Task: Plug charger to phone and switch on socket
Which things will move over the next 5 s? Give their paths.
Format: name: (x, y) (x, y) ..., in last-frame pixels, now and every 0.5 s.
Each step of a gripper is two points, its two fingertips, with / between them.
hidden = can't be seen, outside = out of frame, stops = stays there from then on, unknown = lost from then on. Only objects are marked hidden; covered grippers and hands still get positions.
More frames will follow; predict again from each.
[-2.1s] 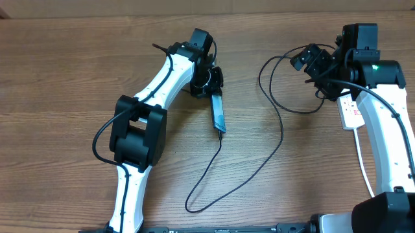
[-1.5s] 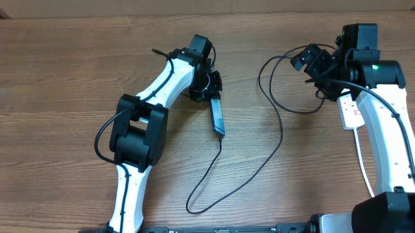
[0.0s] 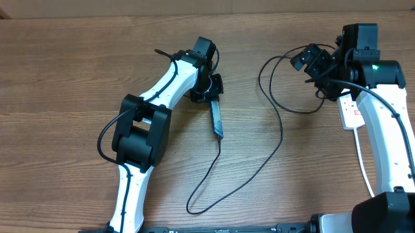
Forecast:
robot's left gripper: (217, 99)/(217, 99) (216, 99)/(217, 99) (215, 99)/(217, 99) (213, 100)/(219, 98) (213, 100)/(219, 98) (213, 100)/(219, 98) (212, 100)/(221, 98) (211, 100)/(223, 97) (211, 101)/(224, 97) (211, 101)/(225, 97) (198, 105)/(225, 99)

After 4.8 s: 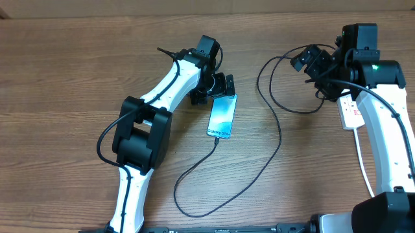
robot's left gripper: (206, 101)/(232, 94) (182, 92)/(213, 88) (159, 81)/(197, 74) stops
robot's right gripper: (294, 63)/(317, 84) (298, 65)/(322, 86) (298, 65)/(322, 86) (298, 66)/(322, 88) (298, 65)/(322, 87) (298, 65)/(322, 87) (298, 65)/(322, 87) (298, 65)/(322, 86) (297, 65)/(322, 85) (361, 45)/(383, 71) (364, 68)/(382, 89)

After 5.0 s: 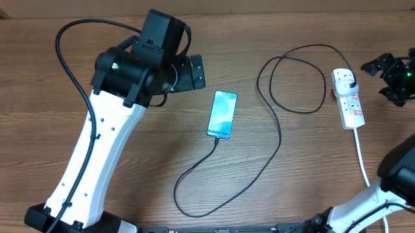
robot's right gripper: (364, 68)/(382, 89) (352, 68)/(373, 85) (348, 74)/(369, 91) (344, 78)/(365, 95) (337, 81)/(358, 97) (335, 79)/(357, 94) (335, 80)/(356, 95) (334, 81)/(356, 95) (334, 82)/(355, 96) stops

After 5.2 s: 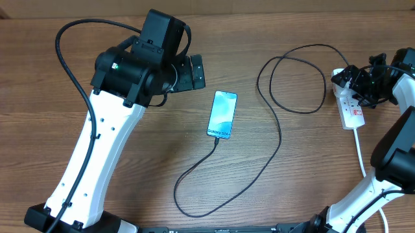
robot's right gripper: (332, 80)/(352, 95) (335, 84)/(354, 103) (348, 85)/(370, 105) (363, 86)/(386, 109) (384, 87)/(410, 115) (403, 91)/outside (394, 88)/outside stops

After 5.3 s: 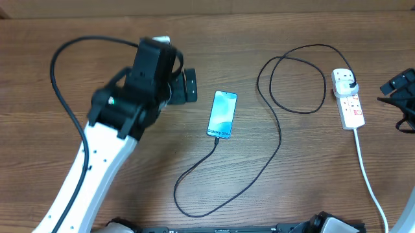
robot's left gripper: (152, 83)/(189, 80) (142, 94)/(180, 100) (119, 96)/(158, 106) (112, 119)/(150, 127) (112, 128)/(149, 133) (112, 136)/(146, 137) stops

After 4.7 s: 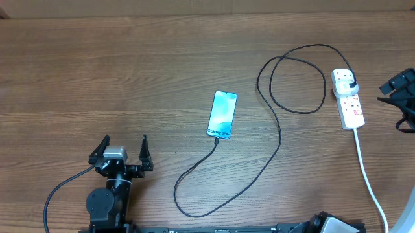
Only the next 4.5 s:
robot's right gripper: (391, 88)/outside (395, 73)/outside (344, 56)/(370, 79) (320, 73)/(346, 84) (311, 106)/(339, 112) (304, 126)/(335, 130) (303, 129)/(336, 130) (299, 130)/(333, 129) stops

